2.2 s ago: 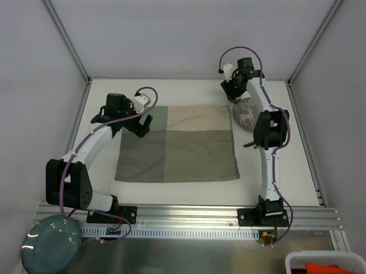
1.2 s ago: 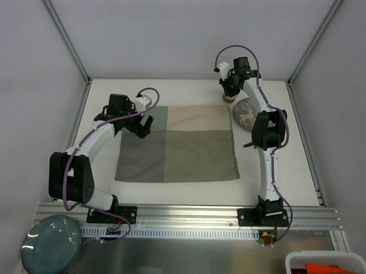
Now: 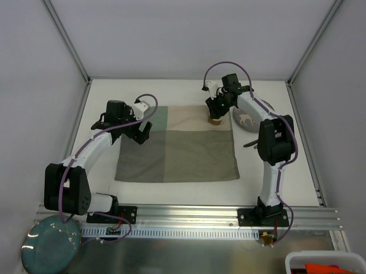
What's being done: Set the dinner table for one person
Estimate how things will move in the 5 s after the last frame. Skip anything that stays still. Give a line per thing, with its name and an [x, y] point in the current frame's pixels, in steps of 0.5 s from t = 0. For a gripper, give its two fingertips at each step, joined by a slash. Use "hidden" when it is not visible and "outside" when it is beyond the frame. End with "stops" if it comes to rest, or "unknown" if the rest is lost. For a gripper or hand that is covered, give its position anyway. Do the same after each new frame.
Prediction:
robot's left gripper: [135, 125]/[149, 136] [134, 126]/[149, 138] [137, 116]/[152, 128] [148, 119]/[161, 131] [149, 120]/[161, 132] [150, 124]/[162, 135] [150, 121]/[162, 132] [150, 121]/[162, 132] [145, 106]/[160, 117] [158, 68]/[172, 78] [174, 88]/[186, 95]
robot's right gripper: [211, 118]/[214, 115] [209, 112]/[217, 104] [249, 98]/[261, 95] [256, 124]/[266, 126] [267, 123]/[278, 127] [265, 115]/[275, 121] [251, 114]/[261, 122] [256, 105]/[269, 111] [256, 87]/[271, 90] [257, 89]/[273, 89] [267, 114]/[284, 112]

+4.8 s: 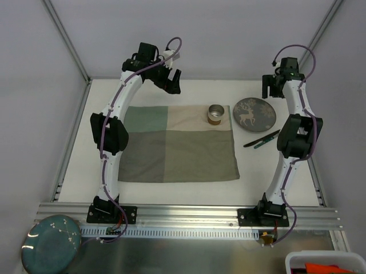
white basket of cloths: [325, 265] [325, 265] [325, 265] [325, 265] [325, 265] [325, 265] [325, 265] [285, 265] [200, 265] [176, 267] [169, 267]
robot's left gripper: [168, 83]/[180, 92] [172, 102]/[184, 107] [181, 84]/[193, 92] [182, 63]/[203, 71] [173, 56]/[196, 60] [172, 53]/[197, 55] [162, 52]/[188, 48] [166, 57]/[192, 53] [166, 62]/[191, 59] [163, 65]/[188, 62] [163, 66]/[187, 63]
robot's right gripper: [265, 98]/[282, 98] [270, 114]/[288, 116] [214, 99]/[231, 94] [202, 75]/[222, 75] [206, 66]/[227, 71] [207, 64]/[227, 72] [201, 59]/[221, 68] [204, 66]/[225, 74] [204, 71]/[223, 79] [200, 72]/[220, 80] [200, 72]/[219, 81]

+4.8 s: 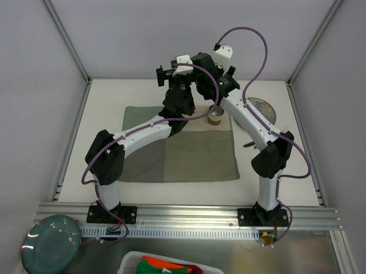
robot's left gripper: [163, 66]/[187, 62] [162, 68]/[186, 64] [159, 64]/[183, 63] [163, 57]/[187, 58] [163, 56]/[187, 58] [163, 56]/[187, 58] [164, 59]/[188, 62] [162, 65]/[185, 66] [166, 66]/[188, 66] [169, 69]/[191, 69] [157, 62]/[181, 67]
robot's right gripper: [200, 72]/[220, 80] [198, 74]/[218, 82] [194, 71]/[214, 80] [196, 65]/[215, 75] [195, 65]/[214, 76] [195, 66]/[213, 76] [195, 68]/[212, 79] [192, 68]/[209, 79] [195, 70]/[212, 81] [198, 73]/[215, 84] [205, 80]/[226, 75]

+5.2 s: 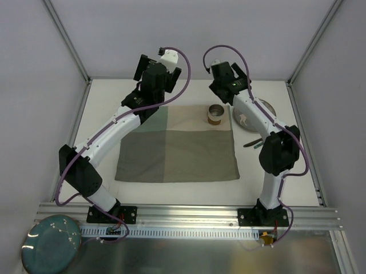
robot's left gripper: [144, 68]/[166, 77] [133, 89]/[150, 103] [100, 79]/[124, 87] [113, 112]/[135, 116] [118, 114]/[139, 118] [124, 114]/[144, 120] [123, 114]/[143, 120] [123, 115]/[142, 120] [124, 115]/[143, 120] stops
robot's right gripper: [232, 95]/[247, 82] [274, 79]/[285, 64] [329, 66]/[356, 62] [287, 106]/[302, 115] [277, 118]/[286, 123] [266, 120]/[278, 127] [267, 114]/[278, 121] [270, 110]/[279, 120] [269, 107]/[275, 118] [273, 107]/[280, 118] [265, 121]/[272, 133]

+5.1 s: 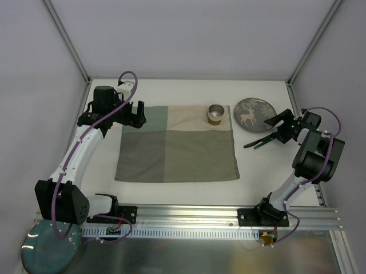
grey reindeer plate: [256, 115] [255, 114] [252, 113] [249, 111] [248, 110] [248, 110] [251, 108] [253, 107] [257, 102] [260, 94] [261, 88]
robot's right gripper: [266, 121]/[272, 133] [262, 117]/[268, 129] [260, 122]/[262, 125] [261, 121]/[261, 121] [261, 121]/[261, 121] [261, 120]/[261, 120] [265, 117]/[265, 117] [268, 115]/[268, 115] [271, 109]/[271, 109] [275, 103]/[275, 103] [276, 97]/[276, 97]

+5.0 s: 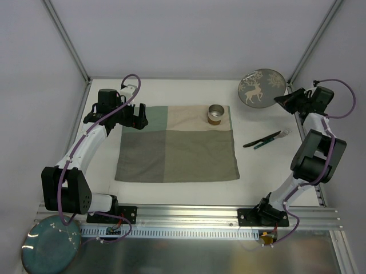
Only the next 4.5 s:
grey reindeer plate: [262, 88] [253, 82] [230, 90] [207, 100] [189, 116] [175, 134] [172, 141] [171, 144] [172, 144] [176, 142]
robot's left gripper: [130, 117]/[148, 122] [130, 116]/[147, 122] [126, 113]/[145, 119] [122, 109]/[141, 115] [120, 108]/[139, 114] [119, 107]/[138, 113] [119, 108]/[138, 115] [119, 110]/[138, 117] stops
robot's right gripper: [276, 98]/[276, 98] [268, 92]/[268, 92] [247, 98]/[247, 98] [225, 104]/[225, 104] [208, 118]/[208, 118] [194, 132]/[194, 132] [190, 138]/[190, 138] [189, 141]/[189, 141] [192, 140]/[192, 140] [194, 138]/[196, 138]

